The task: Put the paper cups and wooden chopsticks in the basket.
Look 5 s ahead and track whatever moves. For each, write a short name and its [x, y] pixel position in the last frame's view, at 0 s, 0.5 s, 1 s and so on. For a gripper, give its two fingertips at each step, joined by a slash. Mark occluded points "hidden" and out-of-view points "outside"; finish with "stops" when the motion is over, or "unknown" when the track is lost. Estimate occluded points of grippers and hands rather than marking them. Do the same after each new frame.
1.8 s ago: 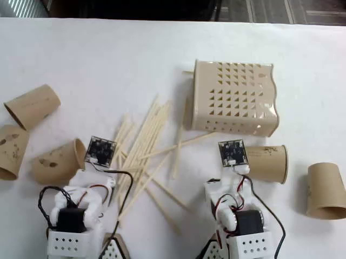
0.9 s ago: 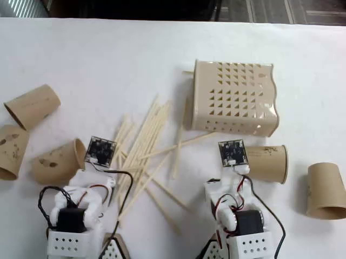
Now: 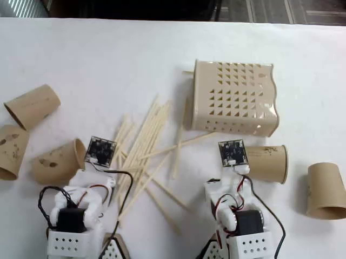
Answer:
beige perforated basket: [235, 98] [235, 98] [235, 98] [235, 98] [235, 98] [234, 97] [229, 94] [222, 94] [217, 93] stops
wooden chopstick: [181, 138] [180, 138] [180, 138] [179, 138] [179, 138] [179, 138] [178, 138] [170, 140] [163, 142] stops
wooden chopstick: [144, 186] [146, 193] [147, 199] [148, 202] stops
left gripper: [104, 197]/[109, 199] [104, 193]/[109, 194] [104, 190]/[109, 191] stops
right gripper: [212, 182]/[217, 181] [219, 172]/[225, 171] [231, 157]/[237, 155] [256, 123]/[263, 122] [272, 96]/[284, 97] [265, 103]/[280, 105] [262, 107]/[277, 109] [262, 95]/[276, 96] [259, 89]/[274, 90] [250, 105]/[265, 107] [249, 104]/[264, 106]

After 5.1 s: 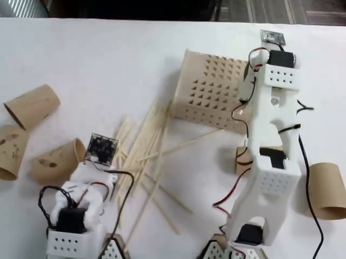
beige perforated basket: [217, 93] [195, 92] [195, 92] [195, 92] [195, 92] [195, 92] [195, 92] [191, 90] [185, 88] [178, 83] [177, 83]
wooden chopstick: [180, 145] [171, 146] [171, 146] [171, 146] [171, 146] [171, 146] [171, 146] [165, 147] [161, 147] stops
wooden chopstick: [163, 142] [148, 155] stops
bundle of wooden chopsticks: [143, 146] [135, 145] [135, 145] [135, 145] [135, 145] [135, 145] [135, 145] [133, 145] [130, 144] stops
right gripper: [249, 104]/[264, 106] [229, 101]/[243, 99] [232, 90]/[244, 83] [239, 93]/[247, 84] [245, 97]/[250, 84] [242, 114]/[246, 94] [235, 118]/[240, 96] [226, 110]/[236, 88] [218, 105]/[233, 85] [210, 97]/[222, 76] [210, 90]/[222, 68]

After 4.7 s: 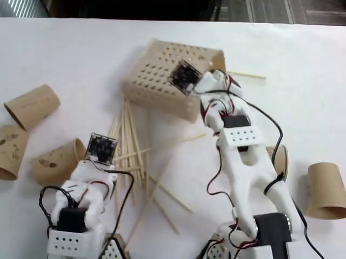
beige perforated basket: [175, 81] [178, 84] [181, 86] [183, 87] [181, 87] [176, 82] [186, 81] [203, 84] [210, 85] [228, 83] [234, 81]
brown paper cup: [263, 163] [263, 163] [263, 163] [263, 163] [263, 163] [263, 163] [263, 163] [265, 172] [269, 193] [272, 210] [272, 217]
right gripper: [207, 93]/[217, 72] [213, 88]/[225, 65] [219, 83]/[233, 59] [220, 95]/[231, 71] [214, 104]/[221, 84] [199, 97]/[204, 89] [206, 87]/[211, 79] [213, 75]/[219, 68] [217, 65]/[223, 57] [241, 57]/[252, 43] [241, 58]/[257, 43]

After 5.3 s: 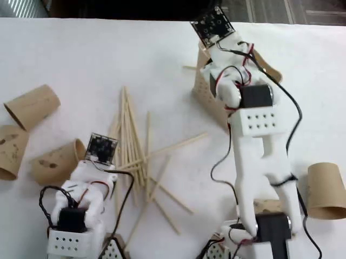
beige perforated basket: [235, 81] [233, 80] [213, 78] [195, 78] [185, 80] stops
brown paper cup: [272, 218] [272, 222] [272, 224] [272, 228] [271, 231] [273, 231] [276, 231] stops
right gripper: [228, 63]/[241, 51] [212, 73]/[222, 63] [191, 75]/[197, 63] [173, 78]/[177, 65] [167, 77]/[171, 62] [186, 70]/[194, 57] [223, 70]/[234, 61] [251, 71]/[266, 64] [248, 77]/[262, 68] [244, 82]/[258, 72] [242, 85]/[256, 75]

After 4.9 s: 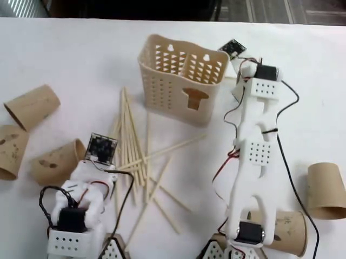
brown paper cup: [279, 231] [279, 231] [279, 231] [279, 231] [279, 231] [279, 231] [280, 231] [279, 231] [278, 231] [283, 232] [291, 233]
wooden chopstick: [224, 76] [224, 77] [223, 86] [223, 90] [223, 94] [223, 99] [223, 105] [223, 116] [223, 128] stops
right gripper: [241, 86]/[255, 76] [245, 79]/[259, 71] [243, 89]/[257, 81] [244, 90]/[257, 82] [245, 90]/[258, 82] [244, 103]/[257, 94] [243, 110]/[256, 101] [235, 122]/[248, 115] [227, 135]/[240, 128] [264, 133]/[278, 131] [306, 150]/[322, 155]

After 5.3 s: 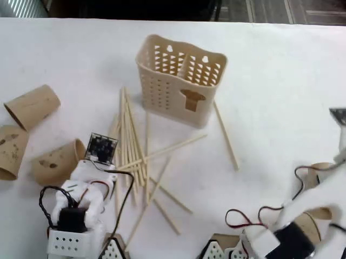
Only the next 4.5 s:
brown paper cup: [327, 192] [327, 191] [330, 181] [332, 167] [335, 155] [326, 113] [269, 64] [228, 54] [210, 64] [199, 74]
brown paper cup: [293, 233] [286, 241] [280, 243] [280, 243] [281, 242] [285, 238] [292, 236] stops
right gripper: [318, 176]/[334, 182] [310, 198]/[328, 205] [308, 194]/[322, 197] [313, 182]/[323, 184] [320, 171]/[328, 172] [318, 126]/[324, 124] [277, 83]/[283, 79] [244, 63]/[250, 58] [235, 63]/[249, 49] [232, 65]/[254, 42]

